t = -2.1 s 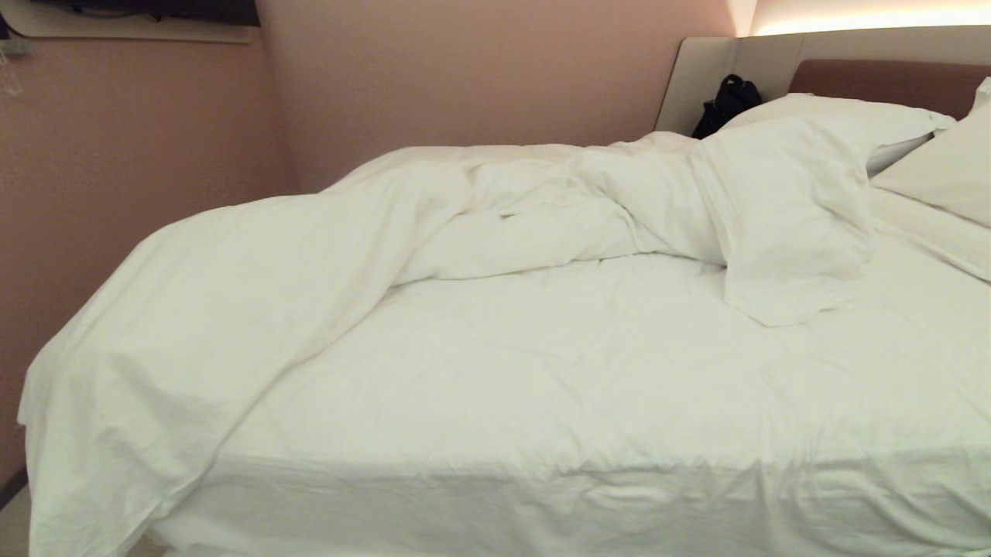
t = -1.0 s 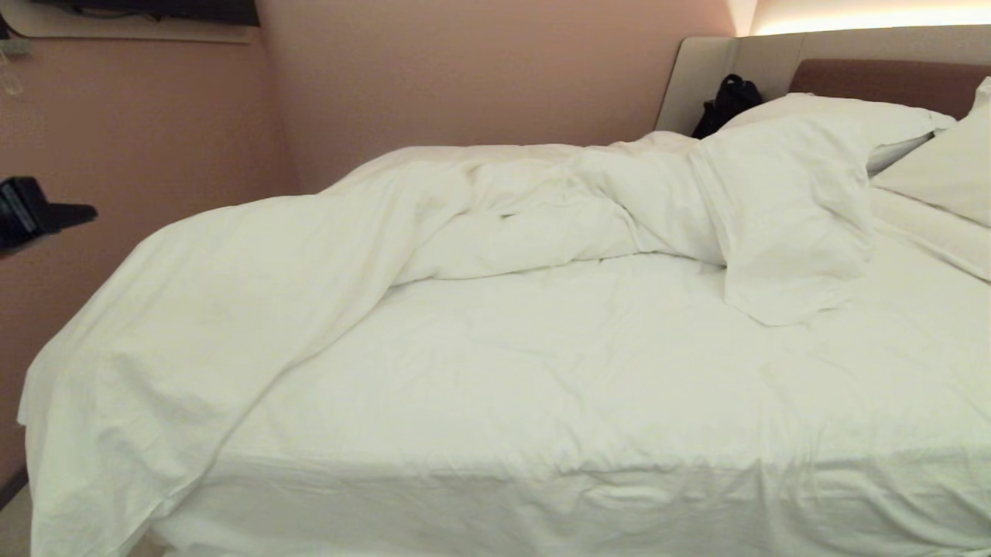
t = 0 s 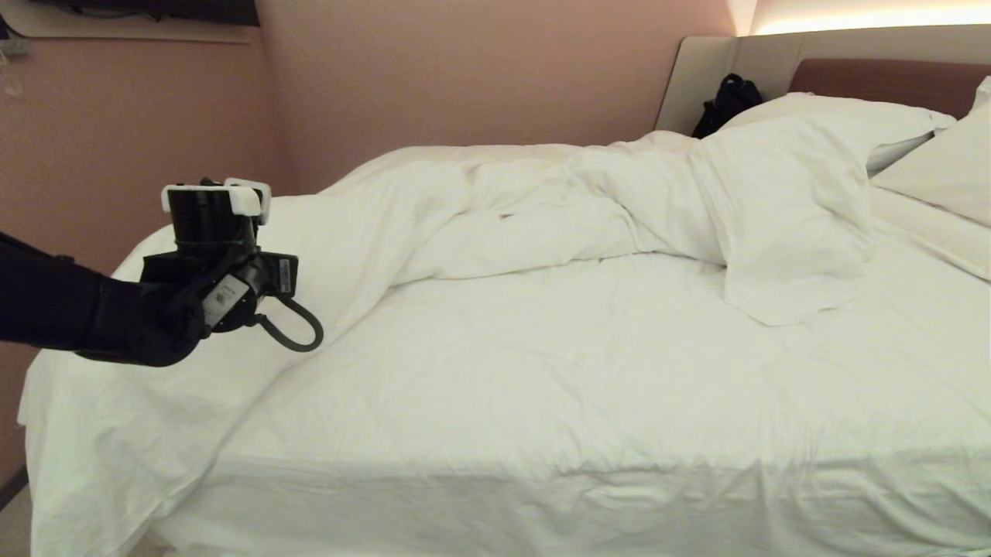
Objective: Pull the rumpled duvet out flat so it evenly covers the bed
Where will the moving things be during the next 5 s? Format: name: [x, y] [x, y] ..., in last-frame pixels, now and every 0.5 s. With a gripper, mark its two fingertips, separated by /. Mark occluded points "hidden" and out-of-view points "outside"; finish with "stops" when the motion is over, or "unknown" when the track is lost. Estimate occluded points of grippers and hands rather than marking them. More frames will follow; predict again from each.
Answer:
robot's left gripper: [265, 263]/[267, 263] [238, 259]/[241, 259] [123, 301]/[126, 301] [62, 406]/[65, 405] [12, 447]/[15, 445] [11, 499]/[13, 498] [22, 545]/[24, 545] outside outside outside/[88, 555] outside

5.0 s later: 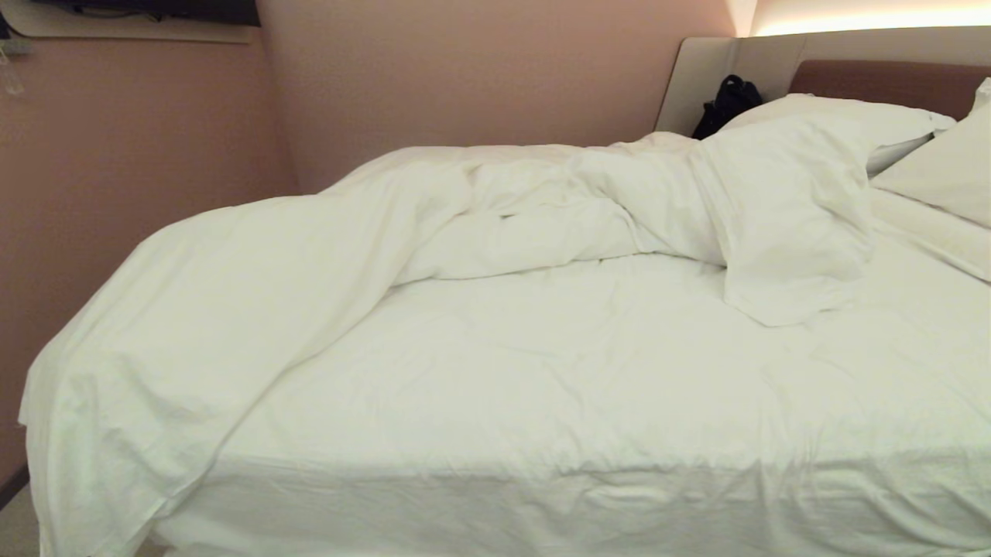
white duvet: [412, 266] [412, 266] [412, 266] [412, 266] [412, 266] [412, 266] [412, 266] [414, 262] [416, 258] [420, 253] [423, 248]
robot's left gripper: outside outside/[113, 551] [75, 545]/[136, 539] [84, 539]/[143, 534] [85, 539]/[146, 535] [90, 534]/[130, 534] [116, 542]/[119, 542] [92, 523]/[94, 523] [2, 497]/[5, 496] outside outside

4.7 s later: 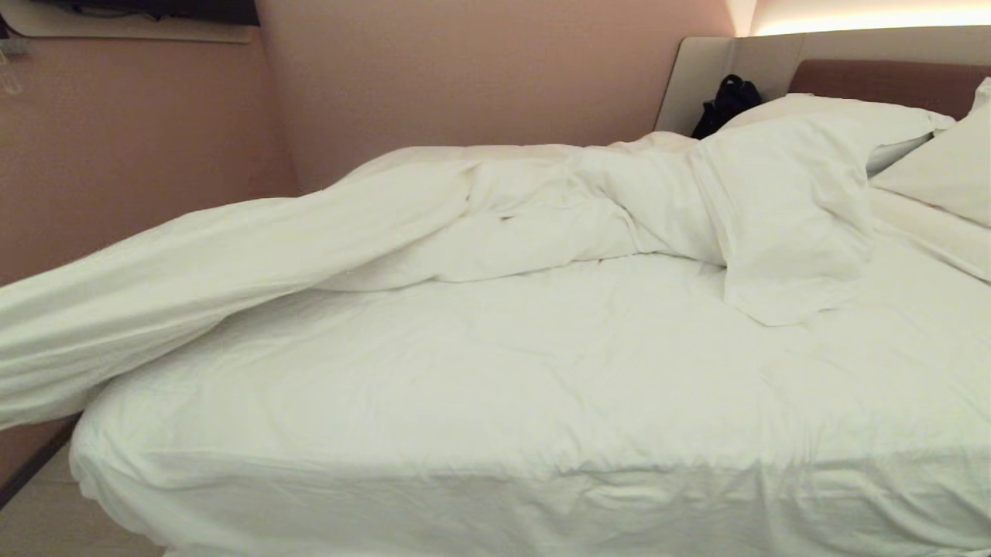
white duvet: [423, 249] [422, 248] [418, 251] [416, 256] [414, 261] [412, 269] [407, 282] stops
robot's left gripper: outside outside outside outside outside outside outside outside outside [121, 267]/[122, 266] [297, 221]/[298, 220]

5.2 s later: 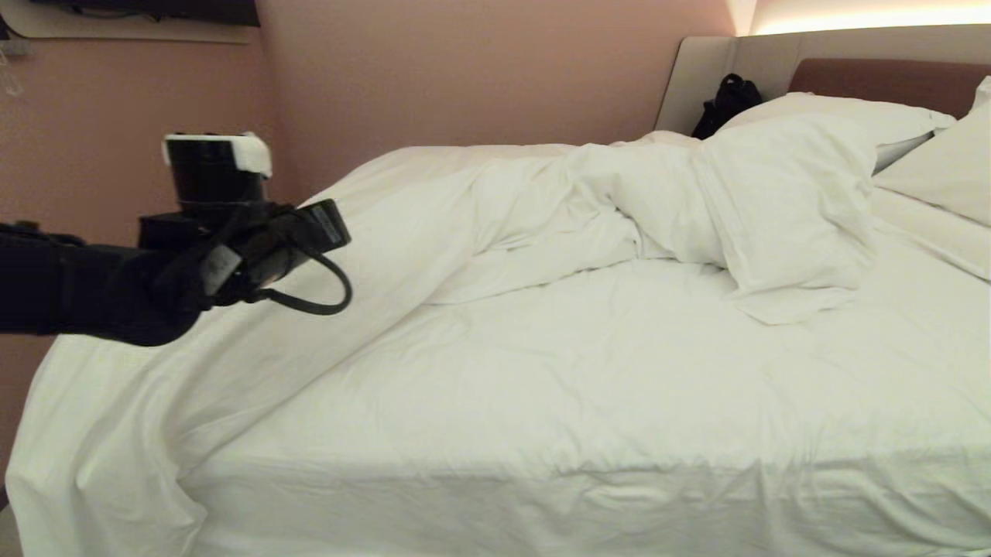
robot's left gripper: [334, 226]/[336, 226] [383, 246]/[386, 246] [368, 254]/[409, 255] [339, 255]/[394, 282] [348, 268]/[400, 303] [343, 277]/[394, 307] [353, 282]/[395, 306] [370, 289]/[372, 291] [359, 278]/[362, 279] [345, 242]/[348, 243] [303, 180]/[306, 181]

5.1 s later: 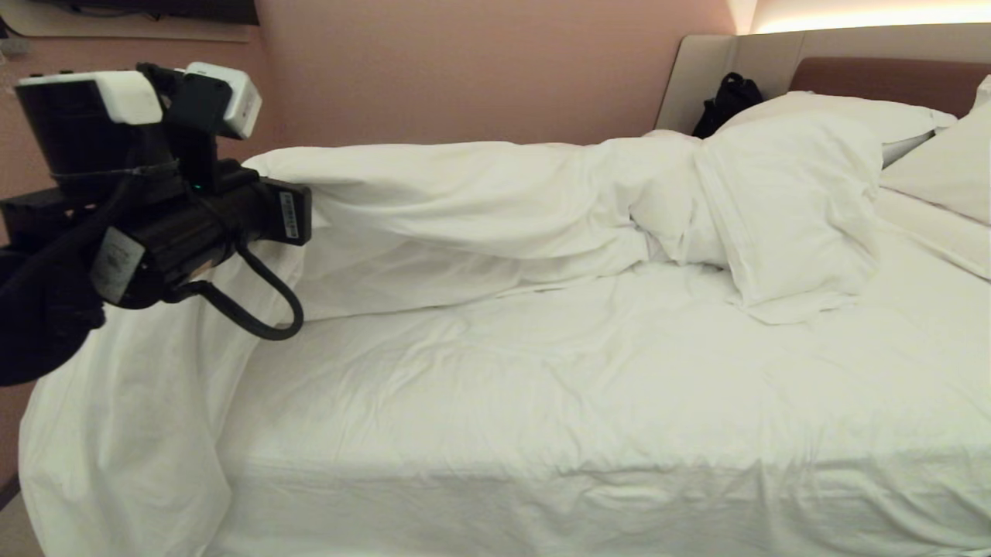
white duvet: [423, 269] [432, 271] [444, 282] [439, 301] [430, 315] [426, 324] stops
robot's left gripper: [297, 183]/[302, 184] [234, 199]/[239, 200] [178, 289]/[183, 290] [118, 412]/[123, 414] outside outside outside outside outside/[66, 292] outside outside

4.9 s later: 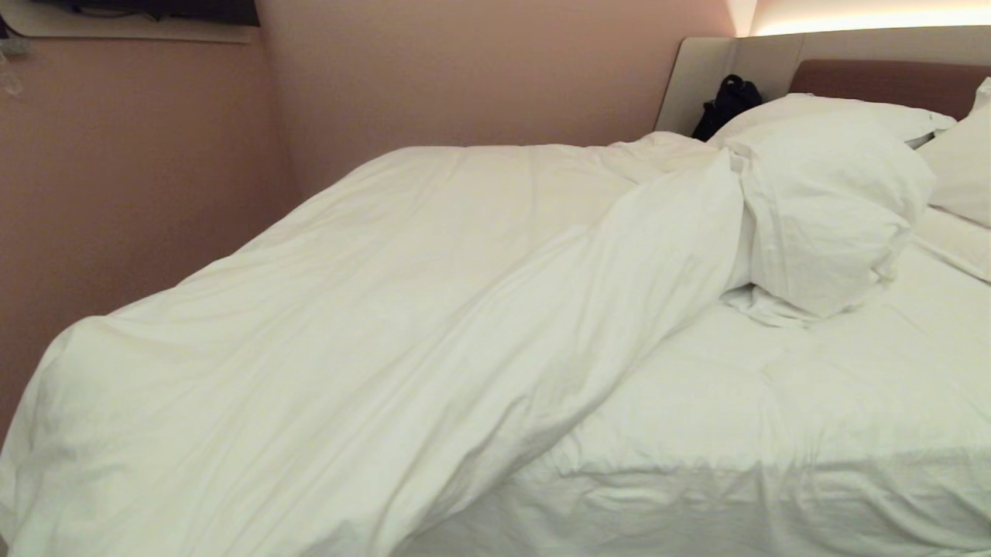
robot's left gripper: outside outside [0, 428]/[0, 426] [5, 457]/outside [32, 465]/[34, 398] [64, 447]/[74, 376] [76, 444]/[86, 372] [77, 450]/[87, 377] [79, 437]/[86, 391] [81, 413]/[82, 411] [47, 416]/[47, 414]

